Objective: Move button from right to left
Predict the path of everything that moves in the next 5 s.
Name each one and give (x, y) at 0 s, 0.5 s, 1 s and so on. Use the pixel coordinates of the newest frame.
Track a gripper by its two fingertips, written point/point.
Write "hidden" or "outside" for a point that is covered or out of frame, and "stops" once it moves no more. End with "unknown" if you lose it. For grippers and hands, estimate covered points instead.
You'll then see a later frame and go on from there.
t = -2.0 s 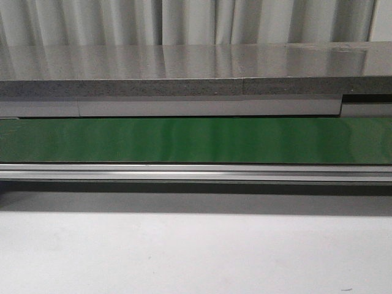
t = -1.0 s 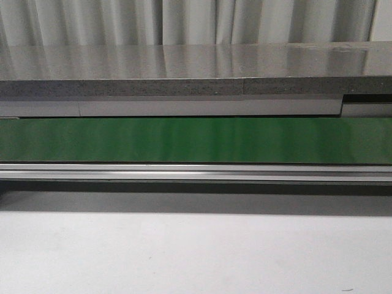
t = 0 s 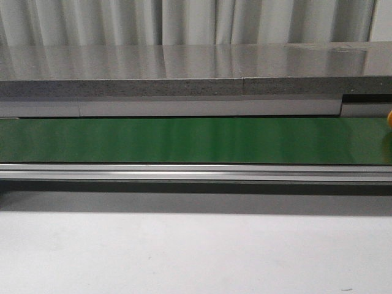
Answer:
yellow and black push button: (391, 123) (385, 129) (360, 130) (331, 130) (303, 129) (273, 129) (245, 129) (217, 129) (190, 129) (163, 129) (135, 129)

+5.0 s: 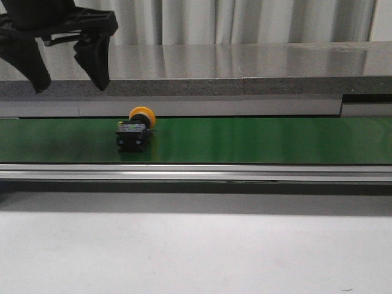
yellow and black push button: (135, 129) (108, 130) (83, 127) (63, 108) (48, 93) hidden hidden hidden hidden hidden hidden
black gripper: (40, 91)/(103, 89) (45, 112)/(107, 111) (46, 126)/(105, 125) (36, 113)/(80, 111) (28, 103)/(59, 100) outside outside outside outside outside outside

